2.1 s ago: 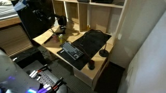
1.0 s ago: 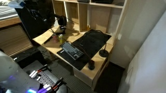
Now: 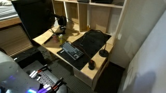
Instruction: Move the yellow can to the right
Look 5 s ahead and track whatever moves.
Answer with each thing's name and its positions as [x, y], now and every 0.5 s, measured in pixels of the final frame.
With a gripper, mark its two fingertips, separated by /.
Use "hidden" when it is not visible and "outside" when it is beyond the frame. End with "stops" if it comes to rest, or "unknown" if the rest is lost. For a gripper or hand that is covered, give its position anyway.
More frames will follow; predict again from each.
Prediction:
gripper: outside [37, 8]/[28, 5] [47, 23]/[40, 20] [48, 23]/[41, 20] [52, 28]/[46, 25] [52, 28]/[47, 25] [55, 30]/[51, 27] [58, 33]/[55, 30] [59, 37]/[58, 34] [60, 35]/[59, 31] [62, 35]/[61, 31]

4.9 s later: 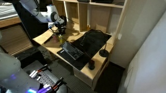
yellow can: [61, 38] [61, 38] [61, 38] [61, 38] [61, 39] [61, 39] [61, 39] [62, 38] [64, 35] [65, 27] [77, 25]
gripper: [62, 35]/[61, 31] [62, 36]/[61, 32] [62, 38]/[62, 34] [62, 39]/[62, 35] [63, 39]/[62, 35] [63, 39]/[62, 35] [62, 39]/[61, 36] [62, 39]/[61, 36] [65, 33]/[64, 31] [66, 25]/[65, 22] [78, 25]/[78, 21]

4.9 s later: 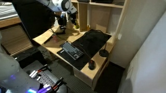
yellow can: [76, 25] [81, 28] [87, 35] [87, 36] [92, 41] [93, 41] stops
gripper: [76, 25]/[76, 21] [80, 26]/[81, 22] [85, 35]/[88, 32] [85, 37]/[88, 34] [90, 41]/[94, 39] [92, 42]/[96, 40] [92, 42]/[96, 40] [92, 42]/[96, 40] [91, 43]/[95, 41] [89, 44]/[95, 42] [90, 43]/[95, 41]

